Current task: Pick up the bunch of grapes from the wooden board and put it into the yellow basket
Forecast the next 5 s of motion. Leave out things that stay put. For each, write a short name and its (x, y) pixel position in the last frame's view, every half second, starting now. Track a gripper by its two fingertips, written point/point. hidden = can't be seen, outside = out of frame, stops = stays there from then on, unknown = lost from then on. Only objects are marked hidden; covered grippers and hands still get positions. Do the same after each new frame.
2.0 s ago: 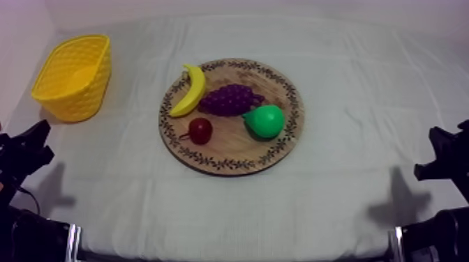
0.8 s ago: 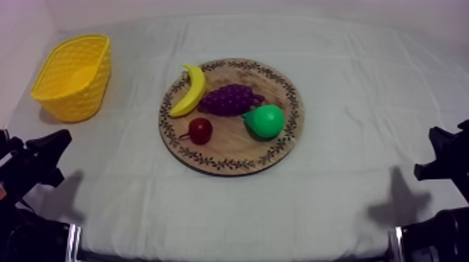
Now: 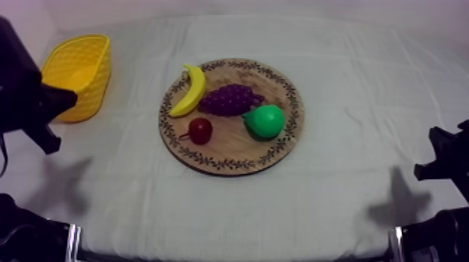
robot's left gripper: (73, 105)/(73, 105) (108, 62)/(108, 62) (182, 68)/(182, 68) (209, 79)/(209, 79) (214, 69)/(216, 73) (216, 62)/(228, 91) (211, 69)/(227, 110) (219, 75)/(235, 115) (223, 78)/(239, 116) (221, 87)/(234, 117) (219, 87)/(232, 113)

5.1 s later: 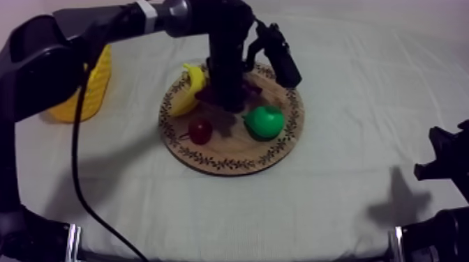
purple grape bunch: (228, 93) (230, 62) (203, 46) (140, 32) (78, 19) (52, 20) (58, 40) (68, 62) (83, 86) stops
robot's left gripper: (218, 83)/(231, 109) (218, 54)/(233, 84) (189, 40)/(207, 69) (120, 23)/(141, 42) (63, 22)/(87, 29) (37, 28)/(62, 27) (47, 45)/(72, 45) (56, 67)/(81, 67) (53, 72)/(87, 71) (46, 63)/(75, 60) (32, 53)/(52, 51)

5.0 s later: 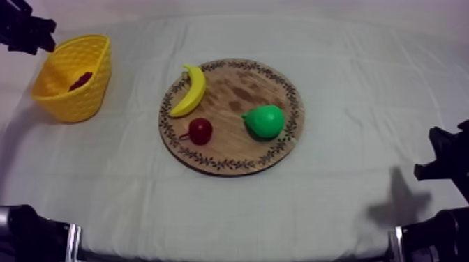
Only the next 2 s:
robot's left gripper: (32, 53)/(52, 51) (19, 61)/(29, 61) (24, 87)/(26, 87) (46, 131)/(46, 131) (48, 133)/(48, 133)

